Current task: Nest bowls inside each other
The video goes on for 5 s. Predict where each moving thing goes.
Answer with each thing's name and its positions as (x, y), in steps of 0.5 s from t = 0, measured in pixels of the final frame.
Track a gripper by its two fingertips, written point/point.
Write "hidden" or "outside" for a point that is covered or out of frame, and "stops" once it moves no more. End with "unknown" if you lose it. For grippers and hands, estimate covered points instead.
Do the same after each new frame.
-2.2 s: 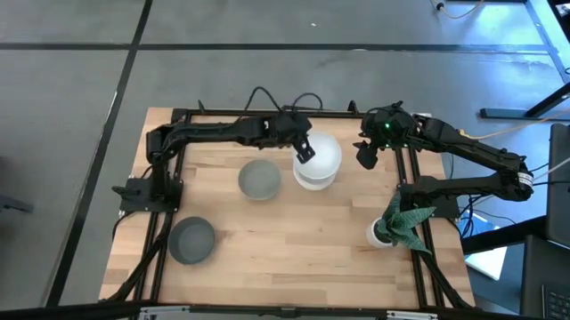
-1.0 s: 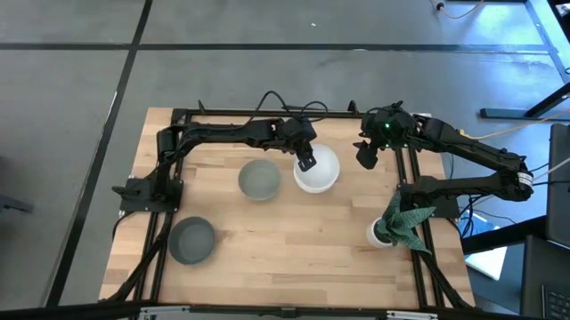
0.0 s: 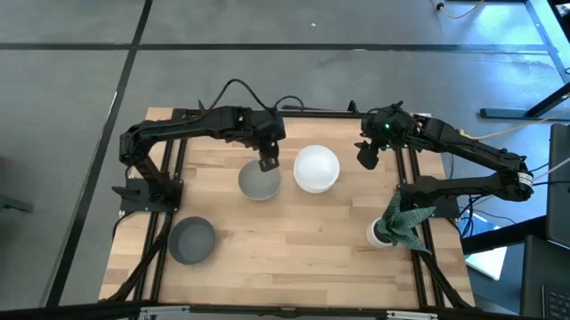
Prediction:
light grey-green bowl: (259, 180) (259, 180) (259, 180) (259, 180) (259, 180) (259, 180) (259, 180) (260, 181) (265, 179) (280, 167) (295, 154)
robot's left gripper: (274, 142)/(276, 150) (262, 143)/(264, 149) (259, 150)/(260, 157) (257, 155)/(258, 162) (257, 155)/(258, 162) (257, 157)/(259, 164) (258, 159)/(259, 166) (258, 161)/(259, 162) (260, 161)/(260, 161) (267, 141)/(267, 141) (286, 129)/(286, 129)

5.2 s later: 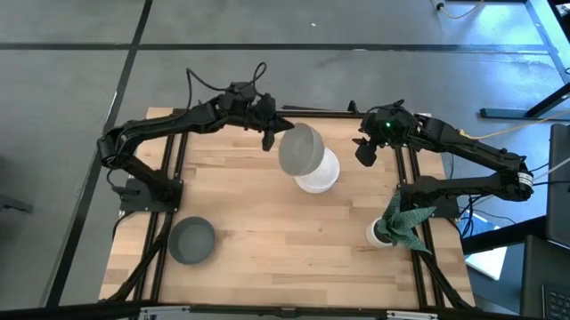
white bowl: (316, 168) (316, 168) (315, 168) (308, 169) (299, 172) stops
white bowl: (315, 172) (315, 172) (315, 172) (308, 173) (299, 175) stops
light grey-green bowl: (301, 149) (314, 155) (316, 161) (307, 164) (298, 168) stops
robot's left gripper: (293, 127)/(293, 127) (311, 132)/(311, 132) (310, 140)/(310, 140) (299, 145)/(299, 145) (292, 148)/(292, 148) (304, 140)/(306, 147) (303, 135)/(303, 145) (252, 150)/(252, 159) (227, 173)/(227, 181) (209, 179)/(211, 186) (201, 200)/(201, 208)
robot's right gripper: (353, 140)/(359, 131) (367, 128)/(374, 119) (371, 129)/(378, 120) (370, 130)/(377, 121) (370, 130)/(377, 121) (370, 130)/(377, 121) (370, 130)/(377, 121) (364, 127)/(370, 119) (357, 128)/(364, 119) (355, 123)/(362, 114) (355, 123)/(362, 115)

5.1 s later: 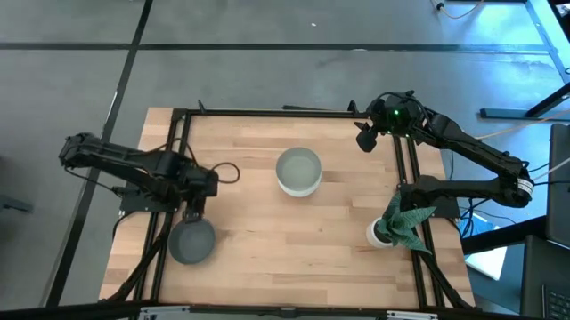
dark grey bowl: (191, 240) (191, 240) (194, 241) (199, 244) (209, 238) (238, 204) (268, 169) (284, 158) (290, 163) (296, 167) (294, 169)
robot's left gripper: (203, 204)/(203, 212) (203, 211)/(202, 220) (207, 215)/(206, 224) (207, 220)/(206, 227) (207, 223)/(207, 223) (232, 202)/(232, 202) (262, 152)/(262, 152) (275, 135)/(275, 135) (285, 146)/(285, 146) (286, 151)/(286, 151) (283, 153)/(284, 154)

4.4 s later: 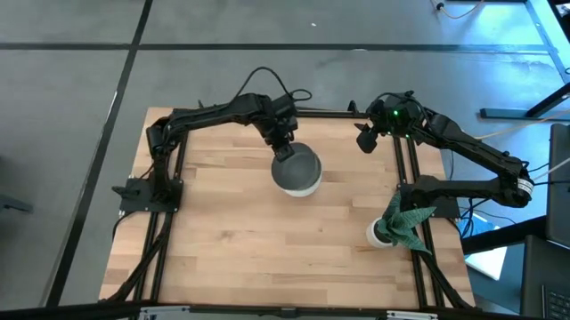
robot's left gripper: (285, 150)/(285, 150) (283, 154)/(283, 154) (288, 149)/(290, 154) (289, 113)/(292, 120) (258, 105)/(261, 113) (234, 112)/(238, 119) (228, 116)/(232, 123) (220, 123)/(224, 130) stops
robot's right gripper: (355, 125)/(362, 116) (356, 125)/(362, 117) (356, 125)/(362, 117) (365, 121)/(372, 112) (383, 119)/(391, 110) (384, 126)/(392, 117) (391, 129)/(398, 121) stops

